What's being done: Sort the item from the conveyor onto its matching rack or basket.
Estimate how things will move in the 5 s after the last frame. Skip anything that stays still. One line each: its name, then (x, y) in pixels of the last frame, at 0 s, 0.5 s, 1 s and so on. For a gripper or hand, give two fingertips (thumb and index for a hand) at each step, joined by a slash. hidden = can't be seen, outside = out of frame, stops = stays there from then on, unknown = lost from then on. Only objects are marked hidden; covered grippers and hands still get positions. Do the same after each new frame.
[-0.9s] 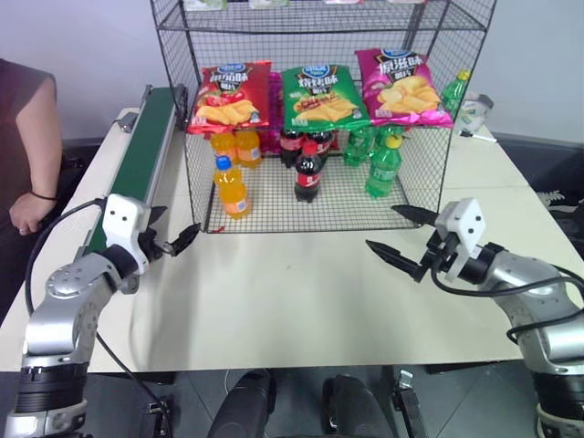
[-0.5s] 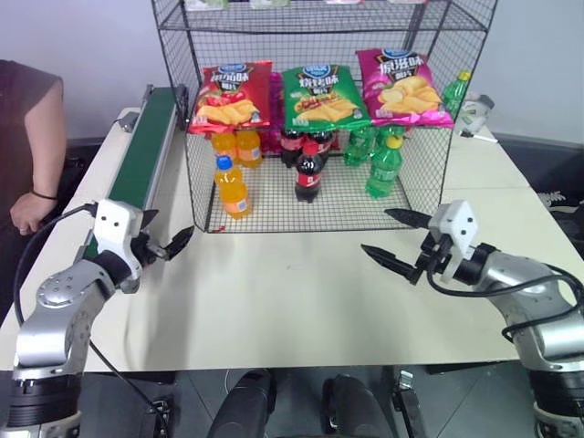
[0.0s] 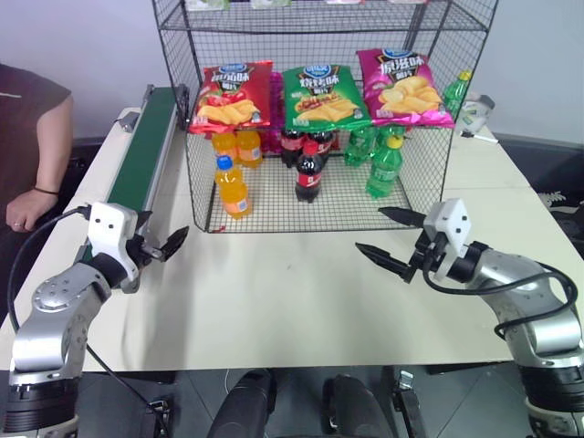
orange soda bottle with blue cap: (232, 190) (231, 190) (230, 189) (150, 131) (118, 83) (135, 86) (130, 101) (124, 117) (117, 133) (109, 151) (99, 173)
left gripper: (152, 212)/(189, 226) (150, 206)/(188, 219) (149, 203)/(187, 217) (144, 205)/(182, 216) (103, 207)/(151, 210) (74, 207)/(128, 205) (73, 209)/(127, 207) (71, 211)/(127, 209) (66, 209)/(121, 207) (58, 208)/(114, 204) (53, 206)/(107, 202)
right gripper: (355, 243)/(378, 209) (348, 238)/(372, 205) (340, 232)/(366, 199) (337, 228)/(364, 197) (331, 226)/(357, 193) (323, 227)/(346, 194) (317, 232)/(341, 199) (311, 236)/(336, 203) (309, 240)/(333, 207) (306, 243)/(331, 210) (303, 245)/(328, 211)
human hand: (13, 221)/(16, 230) (29, 176)/(34, 188) (162, 162)/(171, 162) (120, 89)/(138, 85) (85, 47)/(106, 44) (97, 85)/(111, 83) (56, 157)/(65, 161) (15, 229)/(20, 238) stops

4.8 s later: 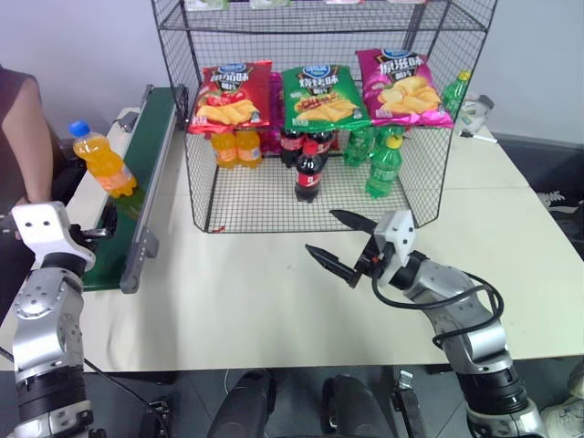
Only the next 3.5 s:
orange soda bottle with blue cap: (104, 162) (91, 189) (79, 210) (121, 190) (193, 176) (235, 193) (236, 188) (233, 188)
left gripper: (56, 207)/(111, 203) (50, 204)/(101, 199) (47, 205)/(92, 199) (92, 177)/(136, 177) (169, 162)/(209, 166) (220, 182)/(248, 182) (217, 177)/(253, 176) (208, 174)/(247, 173)
right gripper: (305, 245)/(329, 211) (302, 246)/(326, 211) (300, 247)/(324, 212) (305, 242)/(328, 207) (313, 235)/(338, 199) (319, 231)/(346, 197) stops

